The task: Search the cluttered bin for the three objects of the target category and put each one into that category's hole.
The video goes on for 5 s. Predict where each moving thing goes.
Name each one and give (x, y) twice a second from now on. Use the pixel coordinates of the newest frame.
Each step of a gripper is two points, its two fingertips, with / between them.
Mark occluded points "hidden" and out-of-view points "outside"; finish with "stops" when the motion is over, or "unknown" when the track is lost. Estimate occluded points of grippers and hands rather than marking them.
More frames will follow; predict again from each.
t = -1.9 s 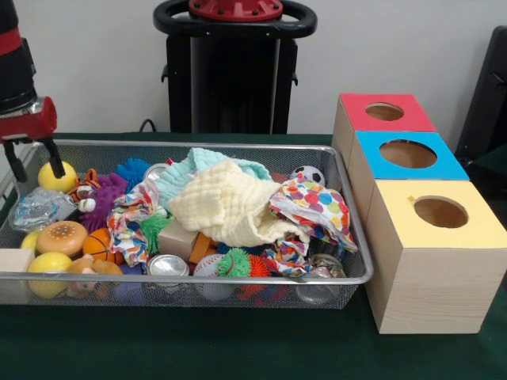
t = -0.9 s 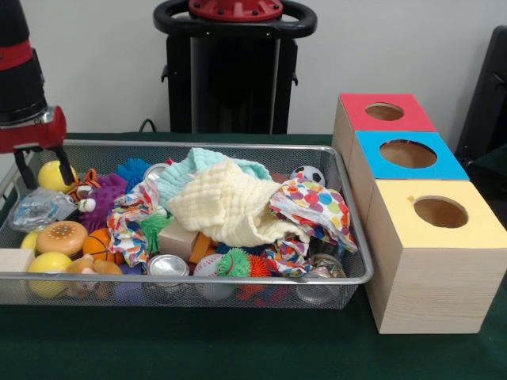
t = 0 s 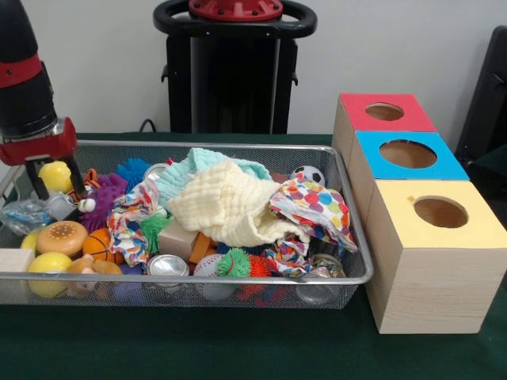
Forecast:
crushed clear plastic bottle: (25, 215) (24, 217) (25, 216) (28, 214) (29, 215) (29, 214) (31, 222) (31, 224) (33, 212) stops
gripper: (74, 194)/(46, 199) (68, 194)/(40, 199) (63, 198)/(35, 203) (49, 190)/(19, 195) (53, 194)/(24, 198) (70, 208)/(42, 213) (78, 223)/(51, 229) (78, 222)/(50, 228) (56, 205)/(27, 210) (33, 195)/(3, 198) (51, 203)/(22, 208)

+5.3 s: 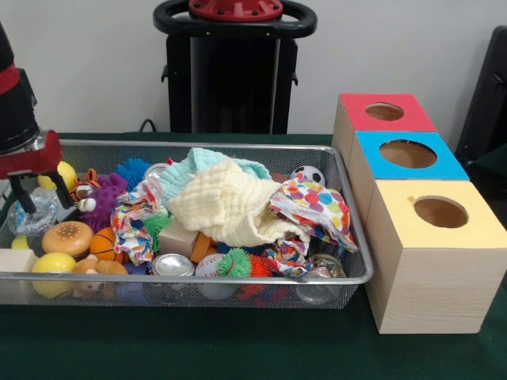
gripper: (59, 206)/(30, 211) (67, 217)/(40, 222) (64, 217)/(37, 222) (65, 220)/(38, 225) (66, 224)/(41, 229) (53, 227)/(53, 227) (53, 227)/(53, 227) (52, 226)/(52, 226) (53, 224)/(53, 224) (56, 220)/(56, 220) (60, 219)/(60, 219)

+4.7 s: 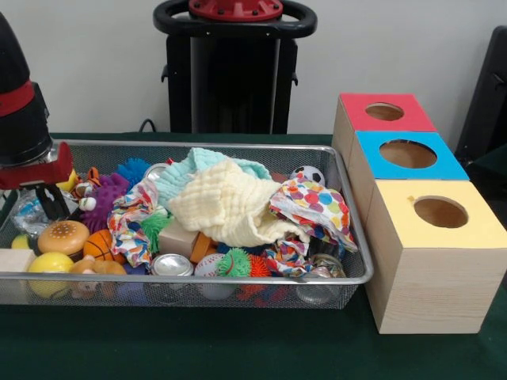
gripper: (58, 219)/(58, 219) (61, 219)/(61, 219) (63, 219)/(63, 219) (63, 219)/(63, 219) (61, 218)/(61, 218) (55, 214)/(55, 214) (48, 209)/(48, 209) (45, 207)/(45, 207) (40, 202)/(40, 202) (34, 196)/(34, 196) (31, 195)/(31, 195)

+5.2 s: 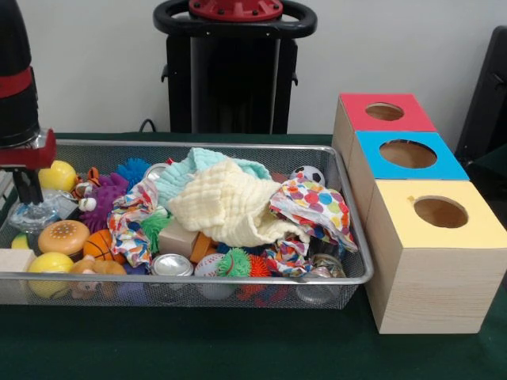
gripper: (30, 203)/(30, 203) (34, 209)/(34, 209) (35, 211)/(35, 211) (36, 213)/(34, 213) (38, 213)/(32, 213) (39, 213)/(31, 213) (48, 211)/(18, 212) (41, 198)/(10, 198) (51, 195)/(21, 197) (72, 206)/(45, 208) (73, 207)/(46, 210)

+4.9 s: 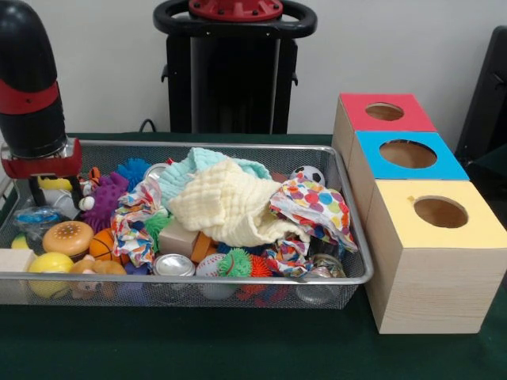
crushed clear plastic bottle: (37, 222) (37, 222) (36, 222) (34, 221) (29, 220) (29, 218) (30, 218) (28, 221) (22, 227) stops
gripper: (73, 207)/(46, 209) (72, 206)/(45, 209) (68, 207)/(40, 209) (58, 209)/(30, 211) (52, 219)/(24, 220) (54, 222)/(26, 223) (52, 219)/(24, 220) (48, 216)/(21, 217) (25, 220)/(25, 220) (24, 227)/(24, 227) (42, 212)/(42, 212)

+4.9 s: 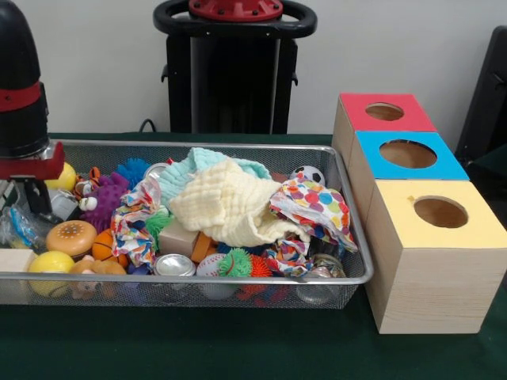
crushed clear plastic bottle: (21, 227) (21, 227) (29, 224) (31, 223) (31, 223) (33, 224) (36, 226) (31, 225) (23, 224) stops
gripper: (39, 214)/(39, 214) (50, 211)/(50, 211) (49, 217)/(49, 217) (46, 207)/(46, 207) (37, 200)/(37, 200) (50, 206)/(50, 206) (59, 222)/(59, 222) (57, 223)/(52, 223) (67, 222)/(40, 223) (63, 219)/(36, 220) (45, 205)/(17, 205)

